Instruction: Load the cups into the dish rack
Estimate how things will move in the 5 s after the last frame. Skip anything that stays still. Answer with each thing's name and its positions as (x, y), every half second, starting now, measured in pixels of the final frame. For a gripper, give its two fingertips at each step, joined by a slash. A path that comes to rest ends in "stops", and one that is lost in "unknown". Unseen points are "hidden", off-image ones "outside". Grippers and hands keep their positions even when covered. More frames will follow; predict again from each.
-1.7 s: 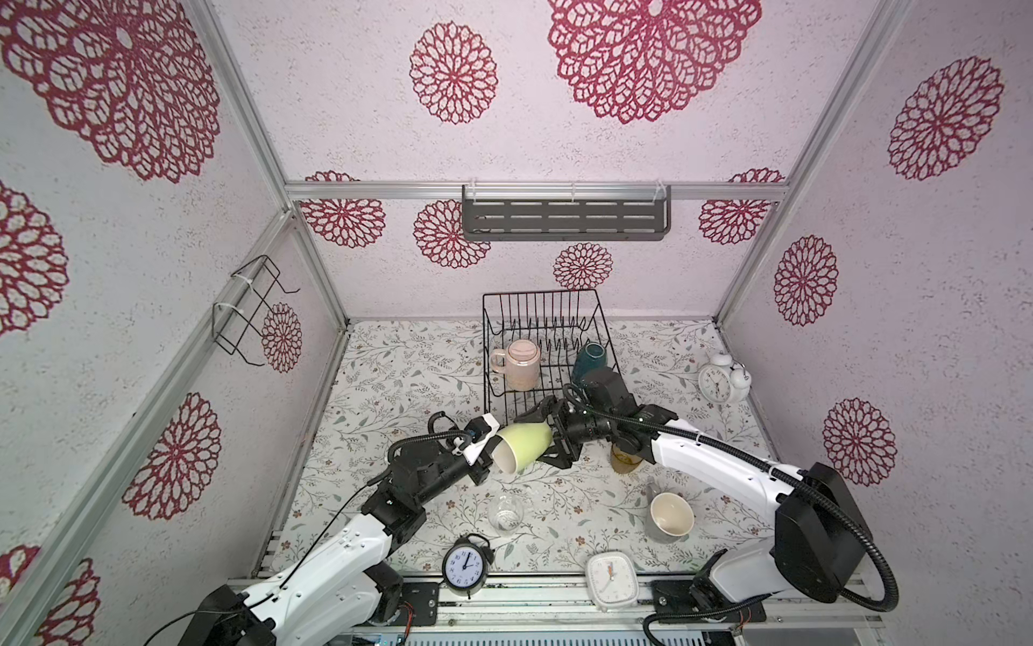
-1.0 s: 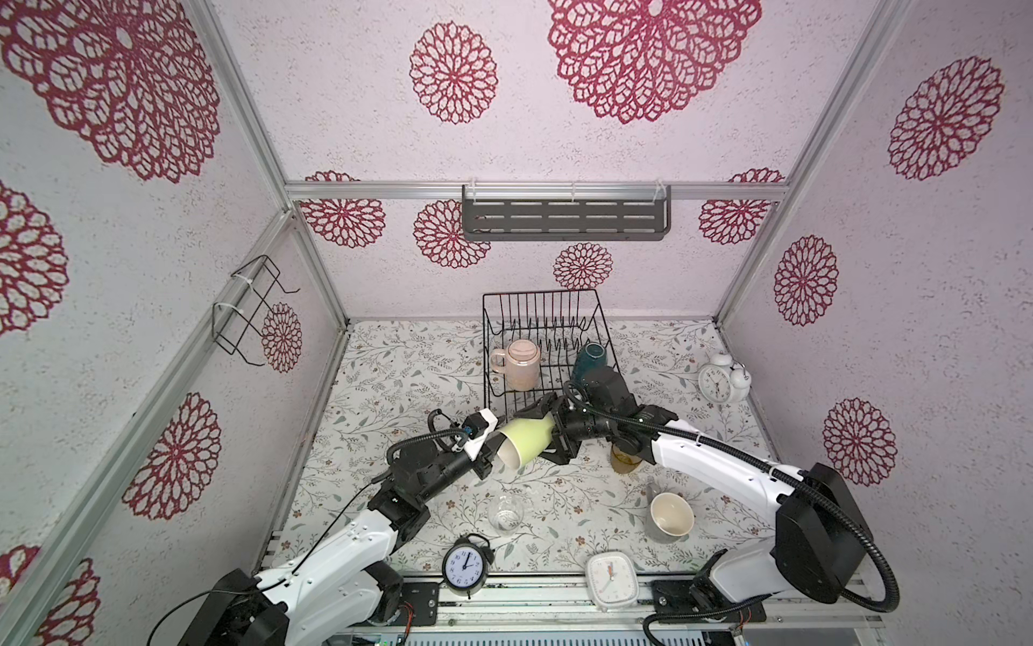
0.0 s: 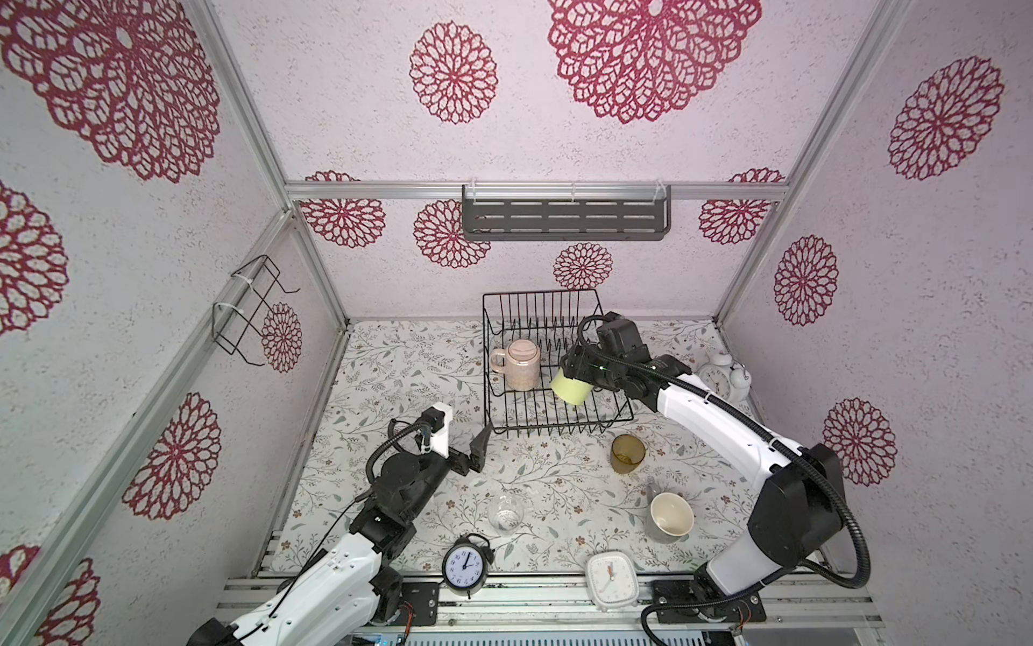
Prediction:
light green cup: (571, 386) (565, 379) (559, 372) stops
robot's left gripper: (451, 408)/(490, 425) (410, 419)/(450, 413) (413, 417)/(452, 409) (411, 421)/(450, 413) (416, 416)/(454, 408) (415, 417)/(453, 408) (415, 417)/(453, 408) (414, 417)/(452, 408) (414, 418)/(452, 408) (426, 415)/(463, 407) (453, 438)/(489, 437)
robot's right gripper: (562, 359)/(589, 367) (555, 358)/(583, 357) (547, 349)/(575, 347) (543, 348)/(571, 345) (543, 347)/(571, 344) (543, 354)/(571, 350) (542, 354)/(572, 351) (543, 345)/(575, 342) (544, 336)/(575, 333) (565, 346)/(603, 341) (606, 382)/(643, 388)

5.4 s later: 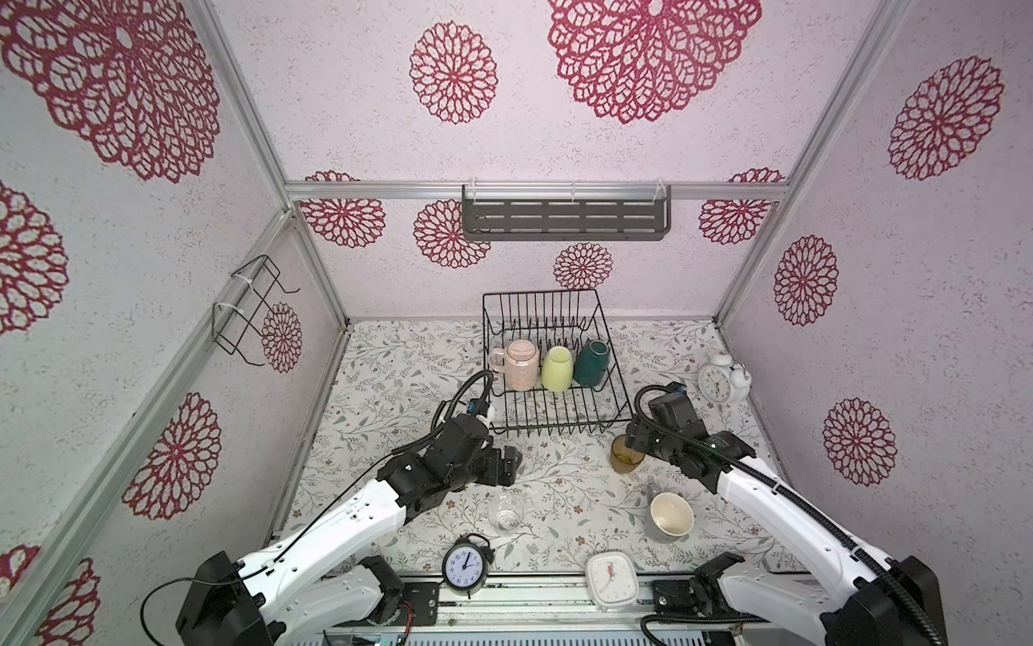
amber glass cup: (626, 454) (625, 453) (615, 456) (592, 472) (579, 481) (579, 481) (578, 481) (569, 476) (557, 446) (565, 428) (564, 423)
robot's left gripper: (483, 453)/(521, 459) (485, 456)/(524, 461) (483, 456)/(523, 460) (491, 456)/(530, 459) (508, 464)/(548, 468) (542, 462)/(578, 469) (550, 475)/(572, 480) (554, 475)/(557, 476) (544, 444)/(545, 444) (552, 427)/(553, 427) (551, 422)/(552, 422)
robot's right gripper: (627, 425)/(655, 434) (627, 441)/(649, 448) (627, 451)/(630, 451) (595, 466)/(597, 466) (588, 468)/(598, 466) (635, 427)/(653, 433) (631, 433)/(648, 440) (622, 429)/(640, 437) (587, 419)/(596, 440) (578, 412)/(575, 437) (573, 408)/(566, 431)

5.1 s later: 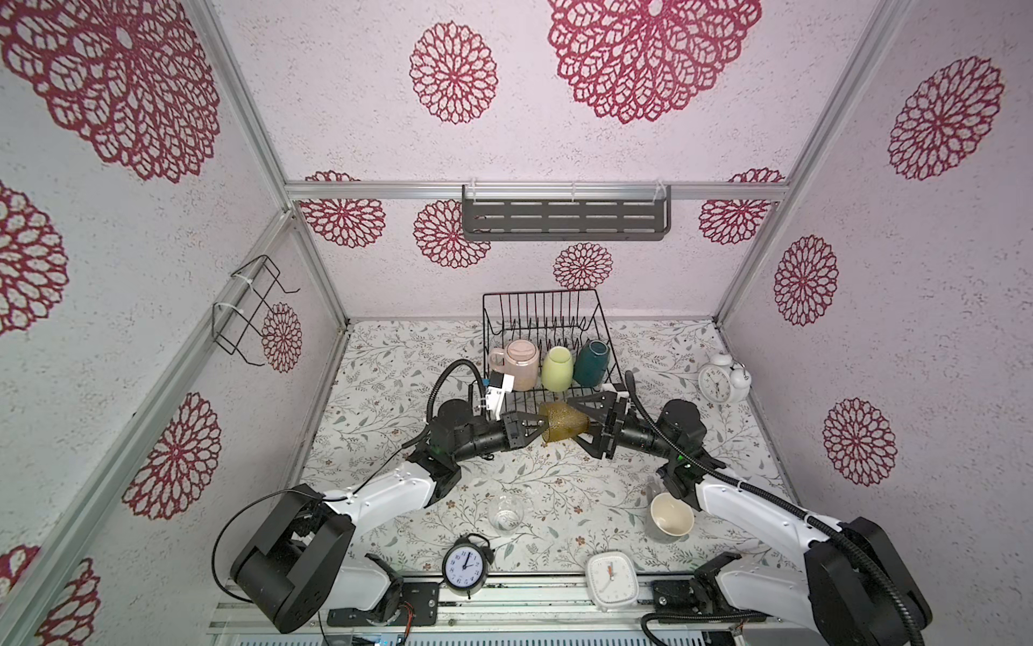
amber glass cup: (563, 422) (560, 423) (560, 411) (579, 392) (592, 388) (596, 397) stops
robot's left gripper: (551, 422)/(552, 422) (543, 427)/(549, 426) (510, 428)/(528, 425) (442, 436)/(482, 429) (428, 444)/(469, 437) (426, 445)/(467, 438) (430, 448)/(470, 439) (457, 467)/(495, 461) (470, 494)/(510, 496) (466, 506)/(504, 509) (483, 514)/(499, 515)
robot's right gripper: (571, 409)/(565, 431) (565, 412)/(561, 432) (563, 391)/(567, 408) (573, 371)/(590, 381) (585, 373)/(607, 376) (584, 383)/(607, 383) (579, 386)/(606, 385) (583, 378)/(612, 377) (603, 374)/(634, 375) (605, 379)/(636, 381) (610, 381)/(640, 384)

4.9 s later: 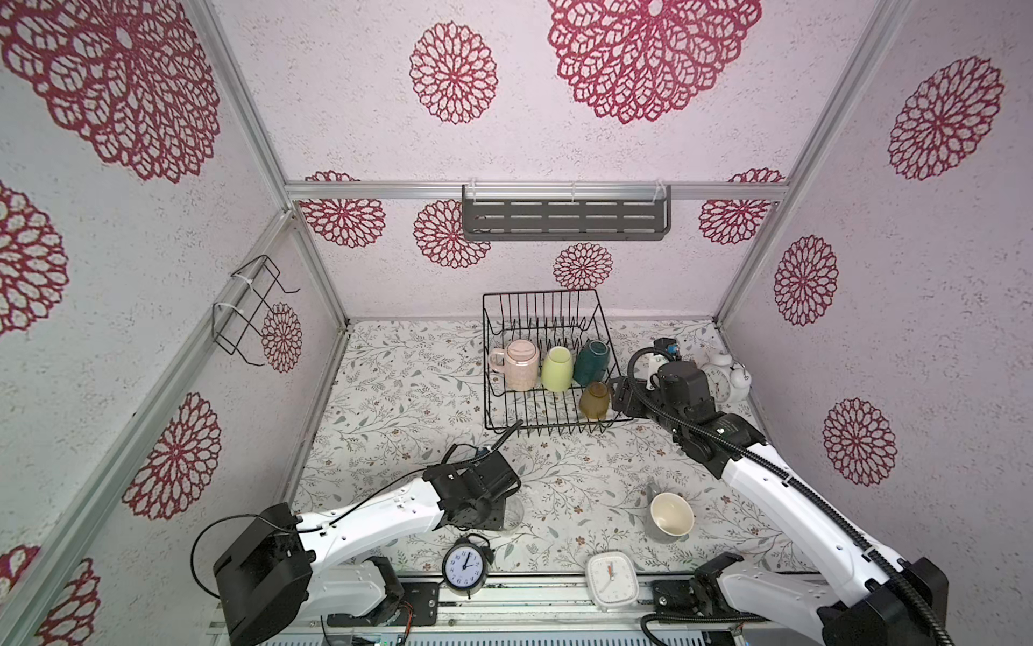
clear glass cup: (508, 510) (508, 505) (520, 449) (532, 433) (540, 421) (541, 419) (536, 414) (543, 394) (551, 390) (558, 391) (557, 401)
robot's left gripper: (477, 514)/(501, 516) (495, 507)/(499, 508) (508, 441)/(511, 441) (524, 413)/(526, 413) (537, 413)/(539, 413) (534, 410)/(536, 410) (525, 417)/(533, 417) (488, 428)/(506, 427) (470, 443)/(492, 441) (441, 457)/(475, 449) (422, 467)/(460, 454)
robot's right gripper: (610, 381)/(640, 383) (605, 381)/(633, 383) (567, 395)/(577, 394) (552, 424)/(551, 424) (548, 416)/(541, 419) (546, 412)/(540, 416) (539, 413)/(535, 418) (538, 388)/(545, 387) (550, 377)/(570, 374) (549, 377)/(572, 371) (545, 390)/(568, 383)

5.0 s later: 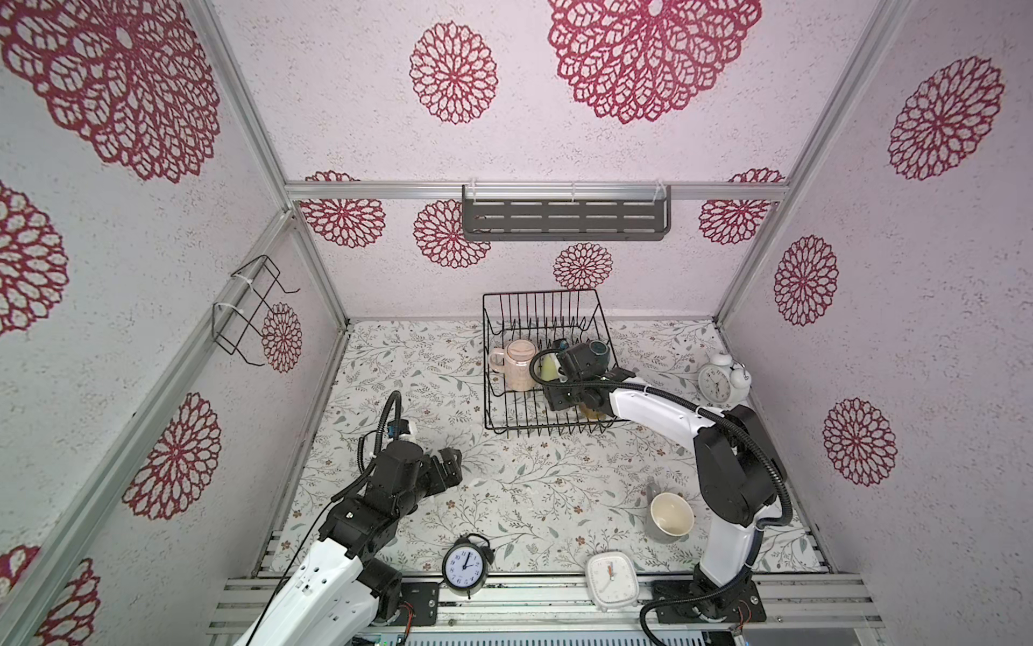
gray mug with cream interior: (668, 515) (668, 515) (668, 515) (668, 515) (668, 515) (668, 515) (656, 510) (609, 497) (589, 501) stops
robot's left gripper: (422, 467)/(460, 454) (420, 467)/(458, 454) (419, 466)/(457, 453) (426, 461)/(460, 446) (428, 464)/(461, 447) (427, 466)/(460, 448) (427, 466)/(460, 449) (427, 467)/(461, 449) (433, 470)/(467, 452) (466, 466)/(502, 459) (536, 467)/(577, 478)
robot's right gripper: (545, 390)/(568, 383) (546, 401)/(569, 393) (541, 400)/(575, 390) (601, 385)/(643, 384) (640, 460)/(678, 479) (645, 493)/(666, 504) (639, 498)/(641, 499) (580, 493)/(582, 493) (564, 498)/(575, 497) (570, 477)/(594, 475) (622, 432)/(660, 439)

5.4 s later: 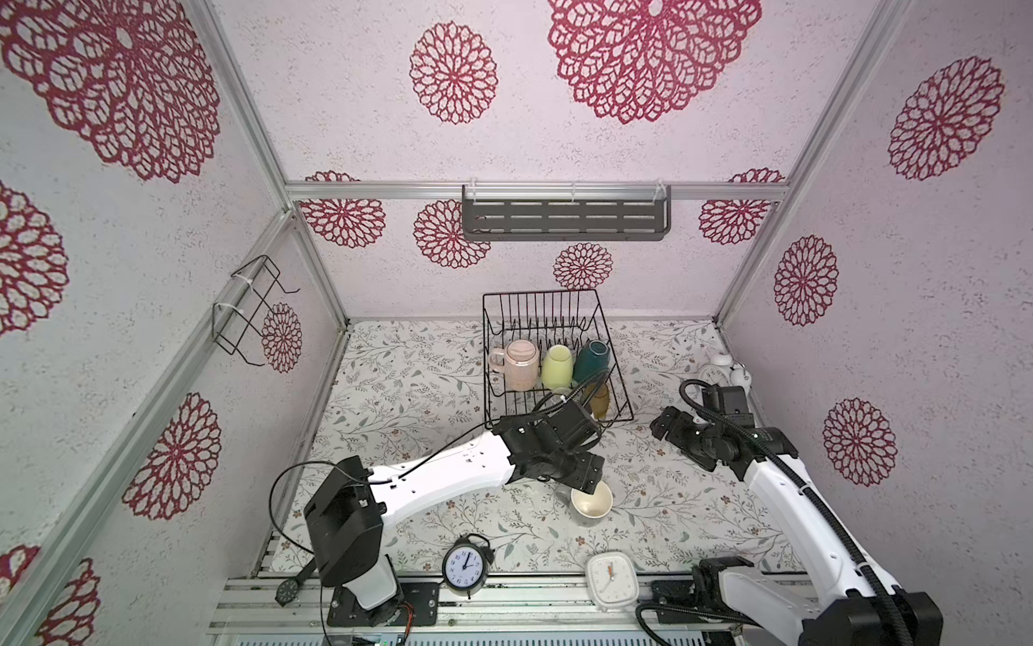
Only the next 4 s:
gray mug with cream interior: (591, 501) (591, 501) (583, 495) (566, 476) (546, 447) (549, 436) (564, 438) (566, 442) (557, 443)
robot's left gripper: (565, 464)/(600, 478) (572, 483)/(594, 495) (573, 493)/(577, 495) (559, 477)/(563, 479) (525, 443)/(528, 443) (532, 430)/(534, 431) (554, 437)/(555, 437) stops
robot's right gripper: (650, 420)/(682, 440) (651, 414)/(680, 434) (651, 414)/(679, 434) (648, 406)/(675, 427) (596, 398)/(606, 406) (574, 435)/(574, 424) (573, 471)/(573, 427) (568, 476)/(564, 427) (561, 459)/(559, 421)

